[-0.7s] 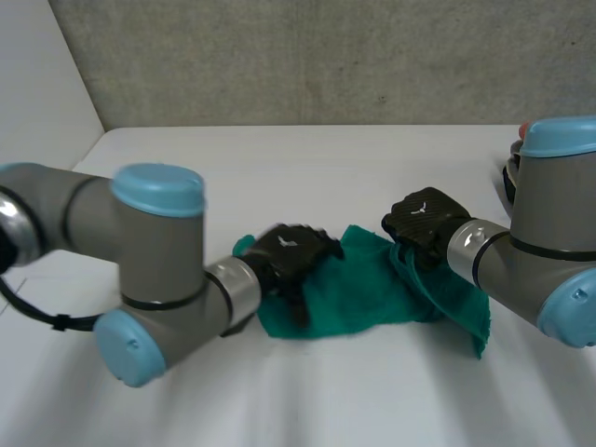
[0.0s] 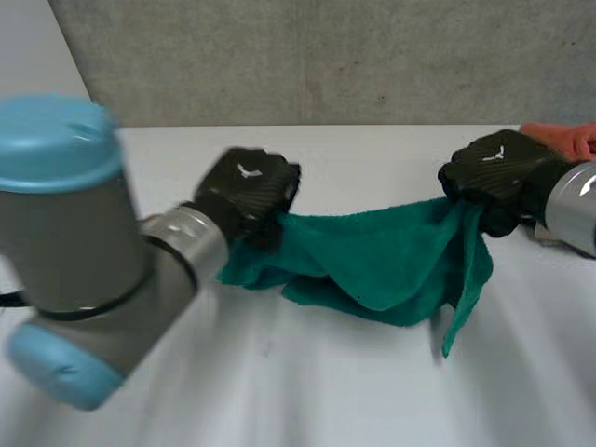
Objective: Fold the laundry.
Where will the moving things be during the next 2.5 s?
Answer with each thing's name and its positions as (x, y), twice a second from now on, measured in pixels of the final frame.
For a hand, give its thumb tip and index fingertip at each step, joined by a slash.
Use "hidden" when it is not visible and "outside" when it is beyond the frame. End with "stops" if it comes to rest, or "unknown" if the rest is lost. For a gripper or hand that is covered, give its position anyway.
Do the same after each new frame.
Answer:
green towel: (371, 263) (317, 289) (314, 246) (311, 204) (310, 182) (312, 244)
left black-gloved robot hand: (273, 245)/(283, 216) (202, 250)/(219, 188) (204, 209)/(217, 160) (205, 168)/(216, 132) (207, 157)/(214, 131) (206, 265)/(212, 237)
right black-gloved robot hand: (475, 221)/(452, 198) (359, 258)/(299, 218) (387, 213)/(345, 177) (415, 169)/(391, 137) (435, 155)/(426, 127) (424, 263)/(413, 239)

